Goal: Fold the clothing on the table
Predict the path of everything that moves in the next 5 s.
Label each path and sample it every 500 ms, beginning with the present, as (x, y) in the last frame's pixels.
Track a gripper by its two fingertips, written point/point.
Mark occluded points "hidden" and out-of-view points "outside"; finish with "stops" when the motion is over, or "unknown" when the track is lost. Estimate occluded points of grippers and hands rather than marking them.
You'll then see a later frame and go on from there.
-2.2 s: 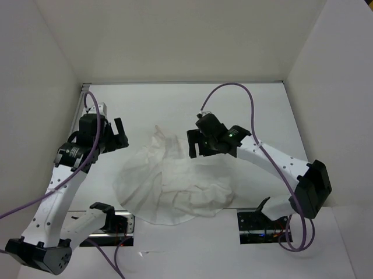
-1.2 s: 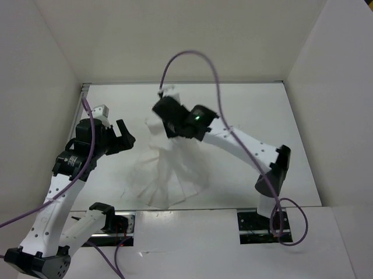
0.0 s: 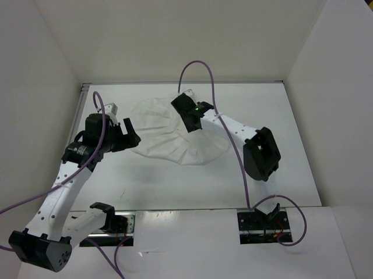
white pleated skirt: (179, 131) (179, 131) (179, 131) (179, 131) (179, 131) (179, 131) (181, 130) (188, 131) (199, 134) (209, 133) (215, 137)
robot's left gripper: (122, 143)/(140, 139) (122, 145)/(140, 141) (123, 146)/(141, 142) (123, 147)/(141, 142) (124, 146)/(142, 142) (125, 147)/(142, 143) (124, 146)/(142, 142) (127, 139)/(145, 135) (128, 137)/(145, 133) stops
robot's right gripper: (194, 127)/(203, 123) (180, 132)/(187, 127) (179, 135)/(184, 131) (179, 134)/(186, 129) (183, 130)/(187, 127) (183, 132)/(188, 129) (185, 131)/(185, 131) (194, 87)/(194, 87) (192, 86)/(192, 86) (237, 82)/(237, 82) (188, 105)/(188, 105)

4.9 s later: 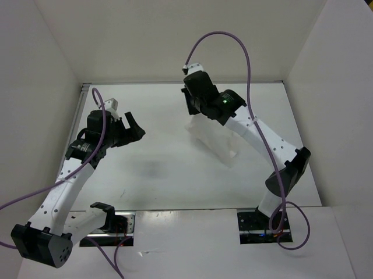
white pleated skirt: (216, 133) (213, 153) (209, 172) (213, 168) (214, 167) (213, 164) (213, 164) (213, 164) (212, 164) (211, 164) (199, 159)
robot's left gripper: (127, 137)/(144, 132) (120, 135)/(138, 128) (117, 130)/(135, 123) (128, 132)/(145, 126) (152, 132)/(165, 133) (199, 140)/(207, 153) (216, 145)/(220, 155) (221, 155)/(223, 162) (222, 160)/(222, 160) (206, 127)/(206, 127) (162, 122)/(162, 122)
robot's right gripper: (192, 104)/(192, 104) (186, 106)/(186, 106) (208, 100)/(208, 100) (218, 119)/(218, 119) (220, 112)/(220, 112) (223, 112)/(223, 112) (222, 112)/(222, 112) (222, 113)/(222, 113) stops

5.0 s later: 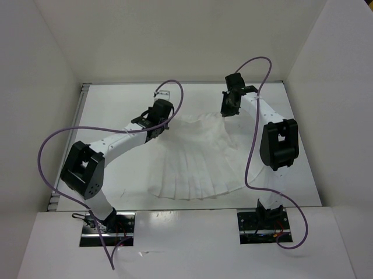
white pleated skirt: (199, 159) (190, 156) (188, 154) (187, 152) (186, 151) (186, 151) (186, 151) (187, 114) (187, 73) (188, 76) (184, 146)
robot's left gripper: (160, 121)/(160, 121) (155, 118)/(155, 118) (157, 118)/(157, 118) (156, 116)/(156, 116) (156, 116)/(156, 116) (158, 117)/(158, 117) (157, 117)/(157, 117) (152, 111)/(152, 111) (149, 67)/(149, 67) (143, 74)/(143, 74) (141, 144)/(141, 144)
robot's right gripper: (224, 115)/(224, 115) (223, 115)/(226, 116) (216, 117)/(223, 118) (208, 114)/(213, 113) (209, 116)/(215, 115) (212, 112)/(218, 112) (214, 115)/(214, 115) (218, 109)/(218, 109) (221, 58)/(221, 58) (225, 70)/(225, 70) (211, 161)/(211, 161)

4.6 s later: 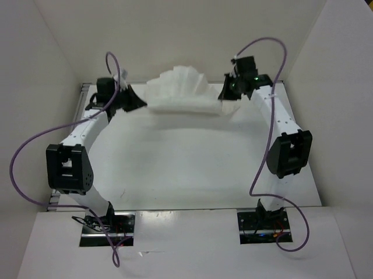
white pleated skirt: (186, 94) (184, 157) (184, 154) (188, 152) (189, 153) (184, 159) (187, 151) (189, 144) (191, 137) (194, 131) (198, 124)
robot's left gripper: (146, 103)/(146, 103) (139, 143)/(139, 143) (144, 129)/(144, 129) (157, 120)/(157, 120) (147, 133)/(147, 133) (144, 141)/(144, 141) (149, 125)/(149, 125) (145, 122)/(145, 122) (154, 113)/(154, 113) (162, 109)/(162, 109) (148, 102)/(153, 101)
robot's right gripper: (219, 99)/(219, 99) (211, 157)/(211, 157) (215, 149)/(215, 149) (220, 152)/(220, 152) (221, 153)/(221, 153) (220, 155)/(220, 155) (220, 146)/(220, 146) (219, 145)/(219, 145) (223, 130)/(223, 130) (226, 121)/(226, 121) (233, 112)/(238, 115)

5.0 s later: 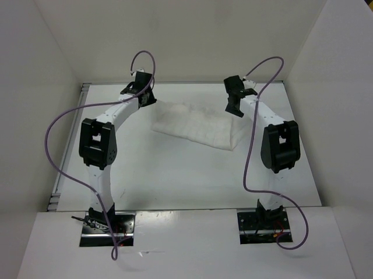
white pleated skirt: (198, 124) (198, 124) (195, 127) (191, 131) (187, 134) (186, 135) (186, 136) (186, 138) (186, 141) stops
robot's left gripper: (148, 102)/(153, 101) (163, 120)/(163, 120) (158, 136)/(158, 136) (154, 142)/(154, 142) (150, 137)/(150, 137) (151, 139)/(151, 139) (151, 139)/(151, 139) (158, 120)/(165, 119) (188, 129)/(188, 129) (193, 151)/(193, 151) (190, 156)/(190, 156)
robot's right gripper: (233, 112)/(238, 115) (221, 132)/(221, 132) (219, 134)/(223, 135) (225, 122)/(237, 126) (224, 127)/(235, 131) (225, 126)/(236, 132) (218, 133)/(218, 133) (223, 143)/(223, 143) (223, 145)/(223, 145) (222, 143)/(222, 143) (222, 140)/(222, 140)

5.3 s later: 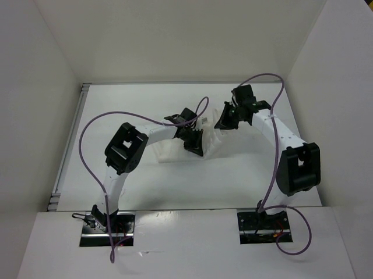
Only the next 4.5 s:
white pleated skirt: (188, 141) (184, 137) (183, 136) (180, 135) (176, 135) (165, 137) (156, 139) (156, 139) (159, 139) (160, 138)
robot's left gripper: (203, 156)/(203, 156) (188, 140)/(188, 140) (154, 145)/(154, 145) (157, 146)/(157, 146) (160, 148)/(160, 148) (140, 140)/(140, 140) (127, 117)/(128, 117) (144, 147)/(144, 147) (152, 154)/(152, 154) (137, 126)/(151, 123)
robot's right gripper: (216, 127)/(216, 127) (209, 126)/(209, 126) (209, 123)/(209, 123) (189, 124)/(189, 124) (159, 126)/(159, 126) (140, 120)/(146, 121) (150, 130)/(155, 130) (170, 135)/(175, 135) (175, 135)/(179, 136) (189, 118)/(202, 120)

